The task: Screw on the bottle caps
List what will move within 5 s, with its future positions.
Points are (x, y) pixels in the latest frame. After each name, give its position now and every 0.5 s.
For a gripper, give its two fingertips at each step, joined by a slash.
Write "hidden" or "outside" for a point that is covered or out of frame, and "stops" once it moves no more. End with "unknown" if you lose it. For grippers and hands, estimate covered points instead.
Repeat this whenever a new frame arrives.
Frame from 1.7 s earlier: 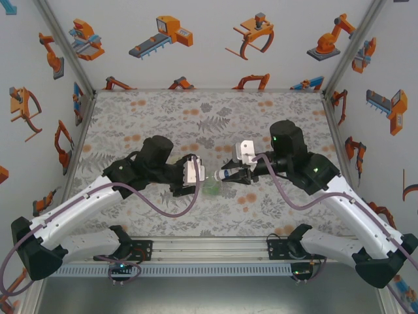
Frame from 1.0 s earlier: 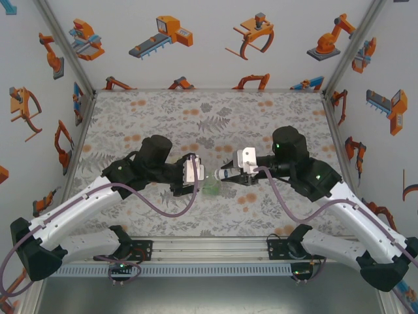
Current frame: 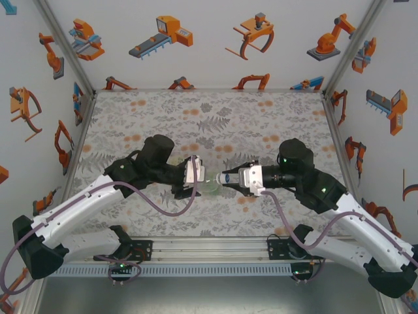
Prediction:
clear plastic bottle: (195, 176) (193, 172) (192, 168) (192, 167) (194, 170) (193, 174) (193, 175) stops
blue and white bottle cap: (221, 178) (219, 170) (217, 162) (217, 159) (220, 164) (220, 170) (219, 173) (219, 173) (219, 173) (220, 177) (220, 178)
robot's left gripper: (209, 176)/(207, 193) (207, 167)/(208, 184) (203, 160)/(206, 175) (205, 159)/(208, 175) (207, 162)/(209, 178) (205, 170)/(205, 187) (205, 171)/(205, 188) (205, 171)/(205, 188) (204, 171)/(205, 188) (206, 174)/(205, 192) (208, 177)/(205, 194)
robot's right gripper: (221, 185)/(220, 174) (218, 162)/(222, 154) (222, 143)/(226, 147) (221, 139)/(228, 146) (224, 135)/(235, 134) (226, 175)/(228, 156) (219, 177)/(220, 161) (217, 174)/(218, 161) (216, 173)/(217, 164) (220, 184)/(219, 173) (224, 188)/(222, 177)

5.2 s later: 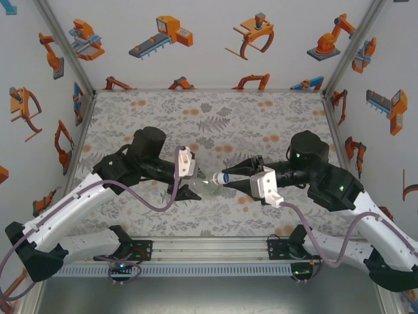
clear plastic bottle: (192, 178) (192, 179) (191, 170) (194, 164) (193, 163) (193, 170) (193, 176) (193, 177) (193, 174) (194, 166) (194, 165)
blue and white bottle cap: (221, 178) (220, 180) (218, 165) hidden hidden hidden (217, 173) (217, 176) (217, 176) hidden hidden
robot's left gripper: (209, 177)/(205, 195) (207, 180)/(204, 197) (206, 168)/(206, 185) (204, 159)/(207, 174) (209, 155)/(212, 171) (210, 162)/(210, 179) (207, 177)/(205, 194) (208, 179)/(206, 195) (208, 173)/(207, 189) (206, 160)/(209, 175) (209, 158)/(211, 174)
robot's right gripper: (224, 188)/(222, 177) (221, 189)/(219, 178) (216, 163)/(219, 154) (221, 142)/(227, 144) (217, 139)/(230, 144) (225, 154)/(234, 139) (216, 181)/(215, 163) (214, 181)/(213, 167) (212, 166)/(215, 158) (223, 143)/(229, 146) (220, 137)/(232, 141)

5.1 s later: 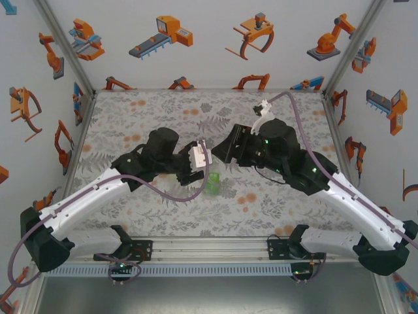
clear plastic bottle: (193, 165) (195, 169) (195, 172) (195, 175) (195, 178) (195, 174) (196, 170) (196, 172) stops
blue and white bottle cap: hidden (220, 163) (220, 169) (220, 174) (220, 180) hidden hidden (223, 172) stops
robot's left gripper: (209, 158)/(211, 174) (210, 164)/(211, 180) (211, 177)/(208, 194) (212, 180)/(209, 197) (212, 180)/(209, 197) (206, 168)/(207, 184) (208, 164)/(210, 180) (213, 170)/(213, 187) (214, 176)/(212, 193) stops
robot's right gripper: (219, 137)/(233, 139) (222, 149)/(233, 135) (223, 181)/(224, 161) (219, 184)/(217, 169) (217, 183)/(217, 171) (216, 156)/(221, 153) (224, 148)/(231, 152) (220, 156)/(231, 143) (220, 180)/(222, 161) (219, 180)/(219, 166) (217, 178)/(218, 166)

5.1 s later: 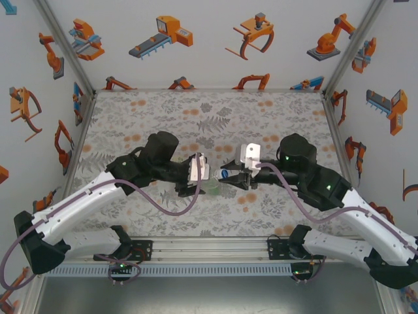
clear plastic bottle: (196, 175) (195, 167) (195, 167) (197, 172) (197, 175) (197, 176) (197, 175) (196, 169) (195, 167) (212, 159) (243, 144)
robot's left gripper: (213, 174)/(212, 191) (208, 162)/(210, 178) (209, 161)/(211, 177) (214, 169)/(214, 186) (216, 176)/(213, 193) (217, 176)/(214, 193) (216, 177)/(213, 193) (211, 167)/(211, 183) (207, 161)/(209, 177) (207, 152)/(212, 175) (194, 143)/(205, 163)
robot's right gripper: (217, 175)/(218, 164) (222, 147)/(228, 147) (222, 142)/(231, 145) (223, 154)/(231, 142) (222, 184)/(222, 166) (220, 181)/(220, 166) (218, 178)/(219, 167) (217, 155)/(222, 149) (223, 144)/(229, 147) (237, 137)/(244, 140) (251, 117)/(259, 117)

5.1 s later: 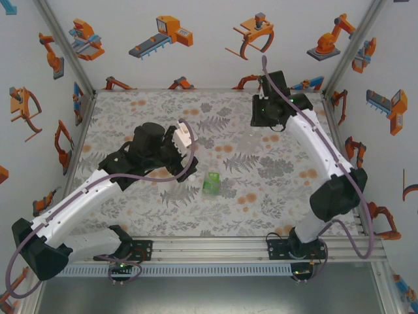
clear plastic bottle: (250, 140) (248, 126) stops
bottle with green label: (212, 179) (212, 179) (212, 179) (212, 179) (212, 179) (212, 179) (212, 179) (211, 177) (211, 174) (208, 158) (204, 148)
robot's left gripper: (190, 143)/(202, 161) (179, 142)/(194, 156) (179, 141)/(195, 155) (180, 141)/(195, 156) (184, 142)/(199, 154) (202, 153)/(220, 157) (208, 174)/(224, 176) (208, 180)/(221, 181) (208, 178)/(220, 179) (205, 157)/(217, 159) (200, 145)/(211, 150)
robot's right gripper: (253, 112)/(261, 112) (247, 102)/(254, 101) (245, 102)/(252, 101) (245, 102)/(255, 101) (250, 99)/(261, 98) (259, 126)/(270, 126) (261, 134)/(271, 135) (259, 135)/(270, 137) (259, 135)/(269, 137) (248, 145)/(258, 146) (235, 161)/(245, 161)

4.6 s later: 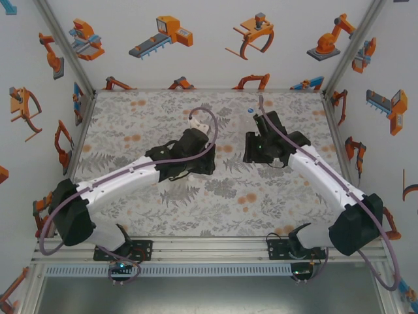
bottle with green label: (208, 153) (203, 147) (198, 148) stops
robot's left gripper: (204, 154)/(216, 156) (200, 146)/(210, 152) (196, 146)/(206, 153) stops
robot's right gripper: (245, 149)/(255, 149) (232, 163)/(242, 163) (226, 169)/(236, 169) (226, 171)/(234, 171) (226, 171)/(235, 171) (225, 170)/(235, 170) (226, 172)/(235, 172) (226, 172)/(231, 172) (226, 174)/(230, 175) (230, 175)/(233, 177) (225, 172)/(227, 174)

